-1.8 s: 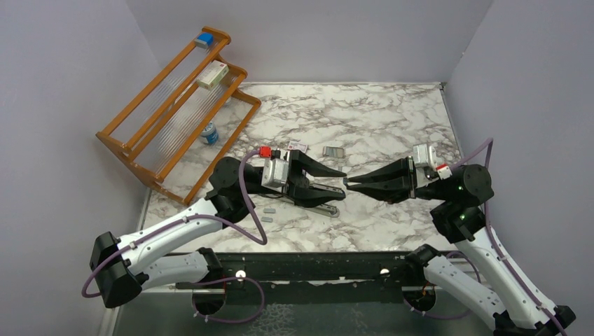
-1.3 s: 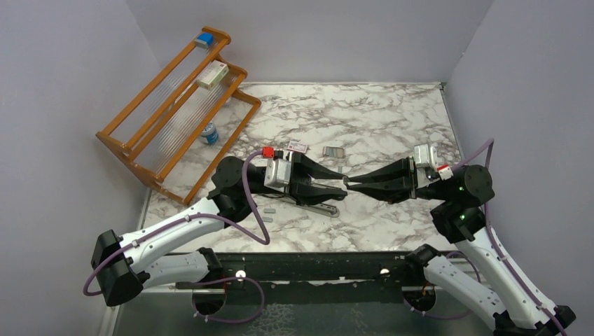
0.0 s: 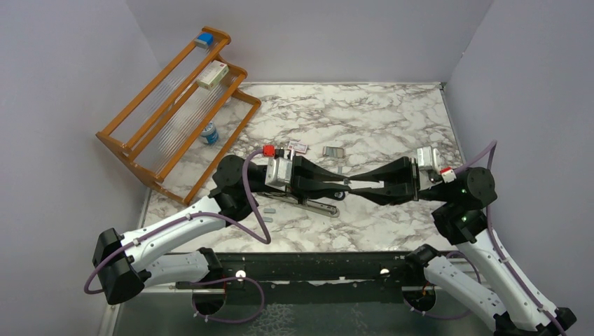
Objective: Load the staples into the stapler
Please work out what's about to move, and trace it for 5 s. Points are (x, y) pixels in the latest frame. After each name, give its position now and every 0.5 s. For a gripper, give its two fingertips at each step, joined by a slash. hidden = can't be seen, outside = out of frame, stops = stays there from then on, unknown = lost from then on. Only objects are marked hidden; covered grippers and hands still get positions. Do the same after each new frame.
grey staple strip: (347, 182) hidden hidden hidden hidden hidden (286, 226) stops
robot's left gripper: (350, 181)/(350, 185) (333, 184)/(333, 188) (308, 201)/(309, 204) (296, 219)/(296, 222) (289, 227)/(288, 229) (290, 220)/(288, 235) (311, 187)/(312, 206) (285, 179)/(299, 199) stops
robot's right gripper: (350, 187)/(350, 177) (370, 184)/(374, 164) (379, 150)/(389, 139) (378, 148)/(388, 139) (374, 148)/(385, 139) (375, 148)/(386, 140) (359, 149)/(372, 148) (344, 167)/(358, 166) (333, 172)/(347, 172) (335, 174)/(344, 173) (338, 172)/(342, 172)

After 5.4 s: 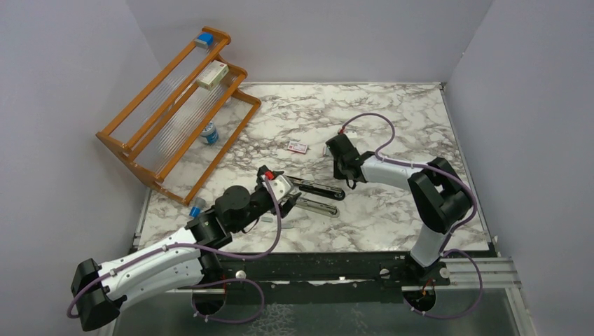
grey staple strip: hidden (335, 152) (335, 165) (335, 178) (333, 179) (333, 178) (333, 179) (334, 179) (328, 176) hidden hidden
robot's left gripper: (285, 173)/(301, 192) (279, 164)/(300, 186) (300, 158)/(315, 191) (323, 160)/(331, 193) (331, 168)/(334, 193) (336, 172)/(337, 190) (336, 171)/(337, 189) (339, 176)/(339, 184) (334, 177)/(335, 181) (318, 178)/(319, 182) (304, 206)/(304, 209)
robot's right gripper: (340, 172)/(342, 172) (336, 155)/(338, 155) (333, 167)/(334, 165) (340, 182)/(340, 180) (337, 183)/(337, 181) (338, 183)/(338, 180) (338, 183)/(338, 181) (339, 184)/(339, 181) (343, 192)/(341, 173) (367, 144)/(378, 132) (375, 143)/(387, 136)

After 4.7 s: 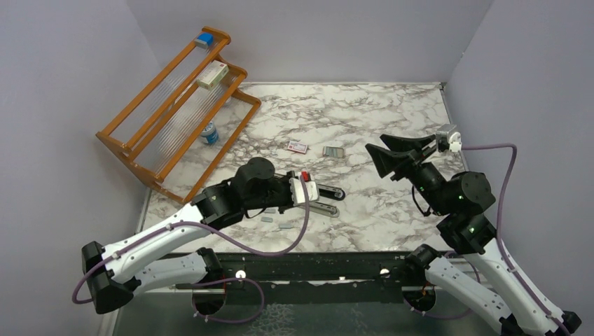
robot's left gripper: (312, 192)/(312, 195) (299, 211)/(299, 214) (292, 215)/(292, 217) (289, 215)/(288, 217) (291, 215)/(290, 219) (294, 209)/(292, 222) (309, 170)/(310, 186) (252, 131)/(279, 144) (241, 158)/(268, 164) (236, 164)/(263, 169) (234, 164)/(261, 169)
robot's right gripper: (368, 142)/(380, 134) (373, 145)/(386, 138) (371, 150)/(383, 143) (364, 154)/(376, 147) (362, 155)/(374, 148) (363, 155)/(375, 147) (364, 158)/(376, 149) (338, 177)/(349, 164) (307, 230)/(311, 216) (298, 234)/(300, 221) (295, 234)/(296, 223)

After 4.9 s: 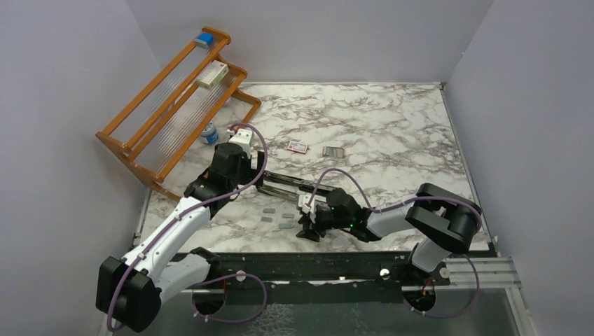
grey staple strip: (286, 226) (286, 226) (286, 226) (286, 226) (286, 226) (286, 226) (286, 226) (286, 226) (286, 225) (285, 219) (296, 200)
robot's left gripper: (234, 164)/(261, 169) (233, 165)/(260, 169) (232, 164)/(259, 169) (232, 164)/(259, 169) (232, 165)/(259, 169) (232, 165)/(259, 169) (232, 165)/(259, 170) (232, 166)/(259, 170) (231, 166)/(258, 170) (230, 165)/(257, 169) (231, 152)/(258, 153)
robot's right gripper: (296, 235)/(297, 224) (292, 229)/(294, 216) (296, 238)/(296, 223) (292, 237)/(291, 225) (291, 235)/(291, 224) (290, 230)/(291, 219) (287, 230)/(287, 222) (287, 229)/(287, 223) (286, 226)/(286, 224) (283, 220)/(283, 218) (303, 188)/(304, 186)

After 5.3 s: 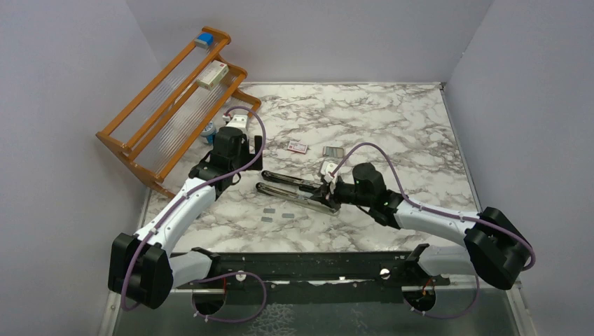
robot's left gripper: (232, 155)/(259, 156) (235, 160)/(260, 163) (237, 163)/(261, 166) (238, 164)/(262, 168) (244, 173)/(262, 176) (248, 176)/(264, 180) (249, 180)/(263, 184) stops

